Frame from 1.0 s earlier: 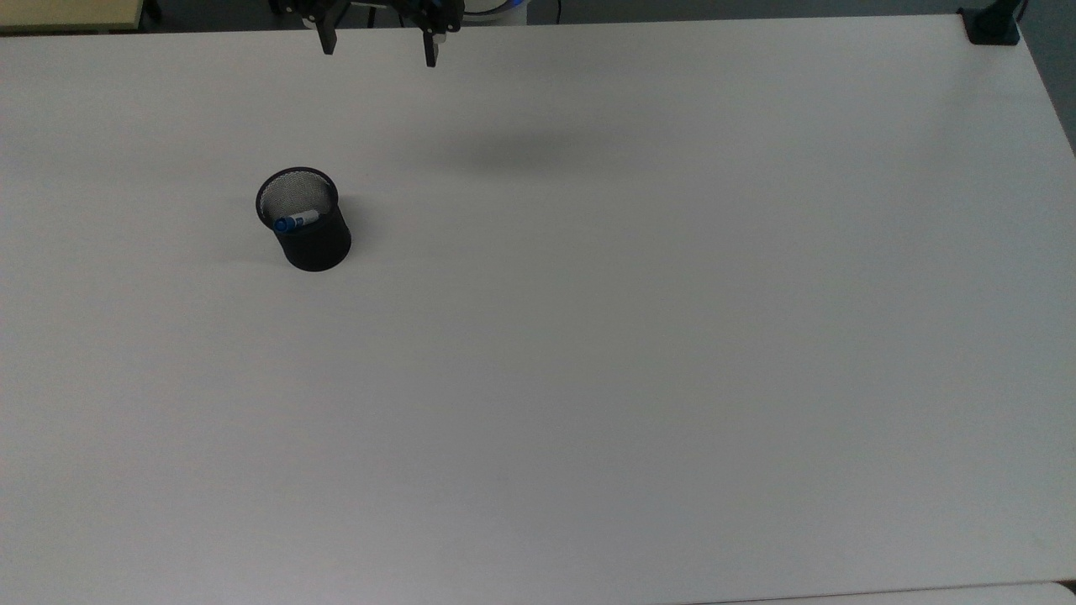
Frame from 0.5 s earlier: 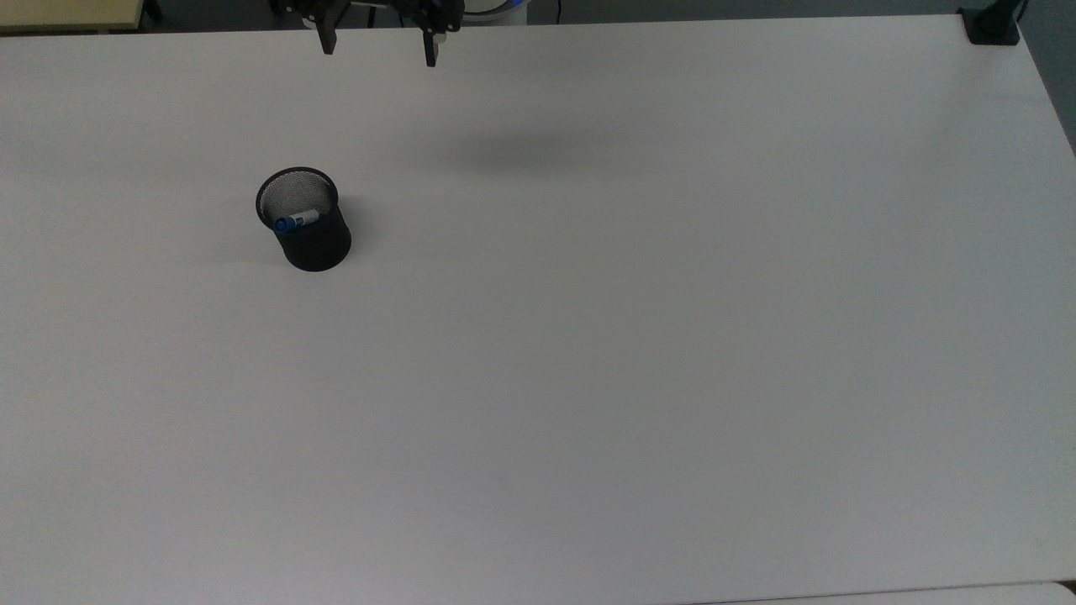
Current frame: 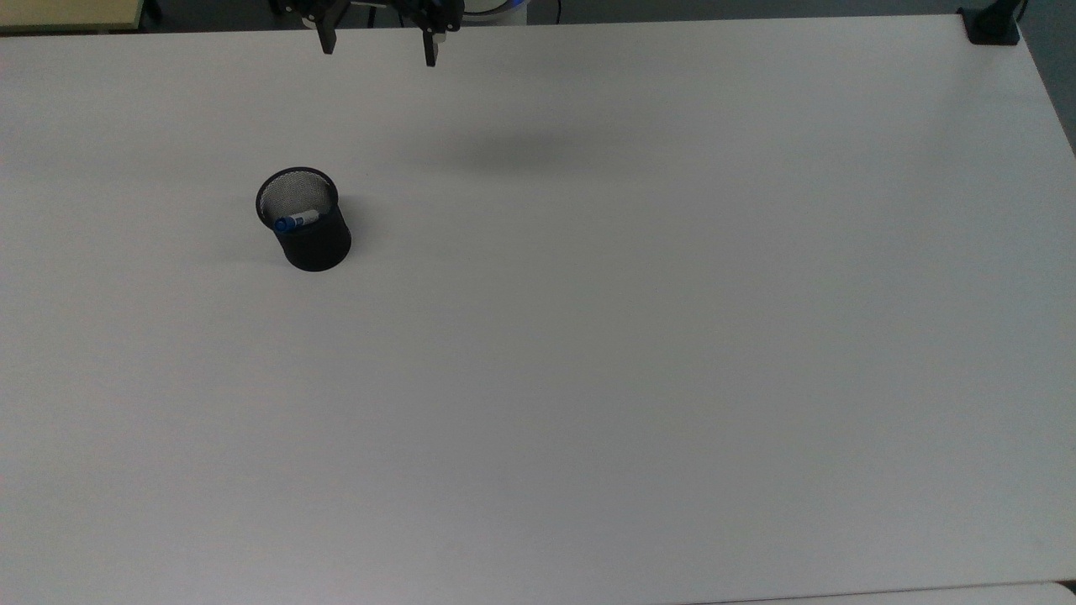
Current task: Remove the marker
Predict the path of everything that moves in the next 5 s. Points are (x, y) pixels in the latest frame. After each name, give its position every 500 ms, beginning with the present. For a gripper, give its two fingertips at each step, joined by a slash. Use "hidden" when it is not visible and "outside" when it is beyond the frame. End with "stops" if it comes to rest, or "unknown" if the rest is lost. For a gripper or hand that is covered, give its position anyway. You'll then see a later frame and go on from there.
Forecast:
blue and white marker: (303, 218) (303, 218) (303, 218) (303, 218) (301, 218) (293, 216) (279, 204) (258, 144) (346, 74) (425, 128) (454, 183)
gripper: (334, 49)/(427, 60) (297, 42)/(393, 47) (229, 83)/(326, 85) (232, 174)/(320, 176) (233, 222)/(304, 224) (268, 232)/(284, 233) (255, 217)/(271, 220) (217, 137)/(236, 141) (324, 87)/(340, 87) (414, 171)/(429, 172) (449, 235)/(463, 237)

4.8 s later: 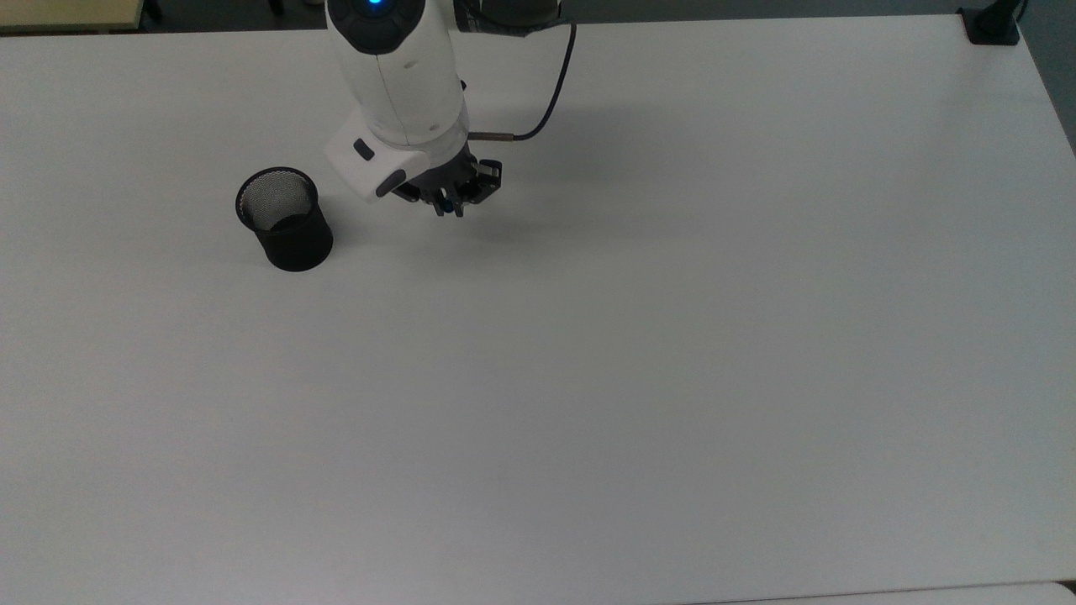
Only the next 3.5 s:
blue and white marker: (454, 166) (454, 218) (454, 246) (452, 250) stops
gripper: (444, 211)/(458, 212) (445, 273)/(459, 275) (444, 295)/(458, 296) (413, 285)/(480, 295) (381, 192)/(463, 209) (359, 62)/(447, 84) (347, 38)/(436, 55) (322, 48)/(416, 57)

